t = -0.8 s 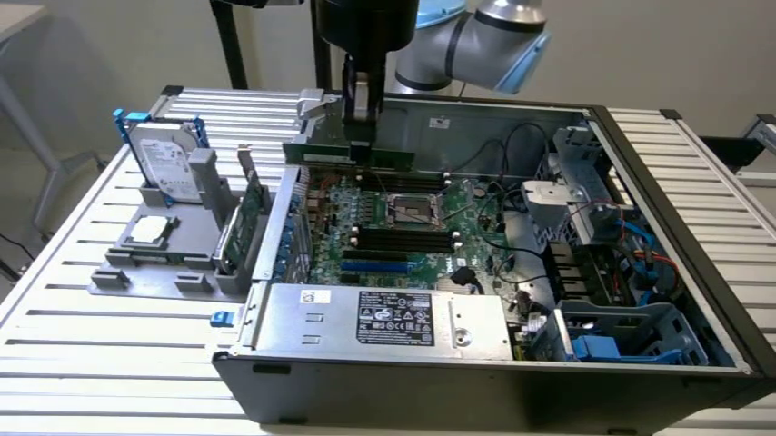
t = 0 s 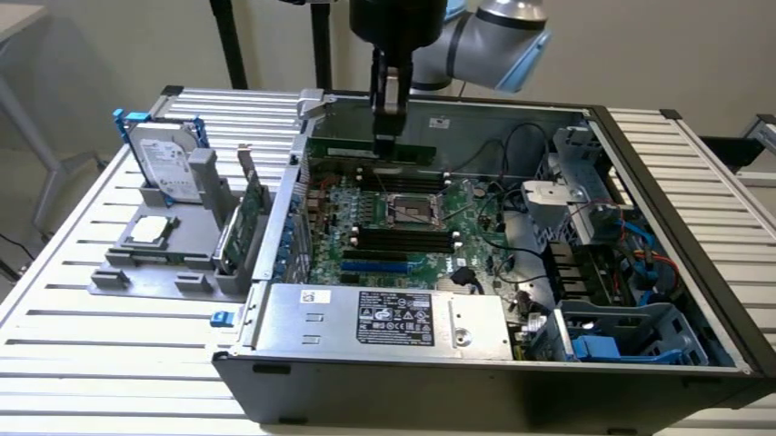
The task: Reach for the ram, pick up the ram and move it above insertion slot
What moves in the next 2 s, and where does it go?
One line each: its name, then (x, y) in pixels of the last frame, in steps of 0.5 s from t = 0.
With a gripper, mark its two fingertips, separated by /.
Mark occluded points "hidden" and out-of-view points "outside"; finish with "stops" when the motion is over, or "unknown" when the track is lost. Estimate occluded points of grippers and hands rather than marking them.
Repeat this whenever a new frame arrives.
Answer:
green RAM module: (371, 151) (387, 149) (398, 150) (406, 150) (412, 151)
gripper: (385, 151)/(385, 153) (399, 150)/(400, 152) (411, 149)/(411, 151) (419, 149)/(419, 151) (425, 150)/(425, 152)

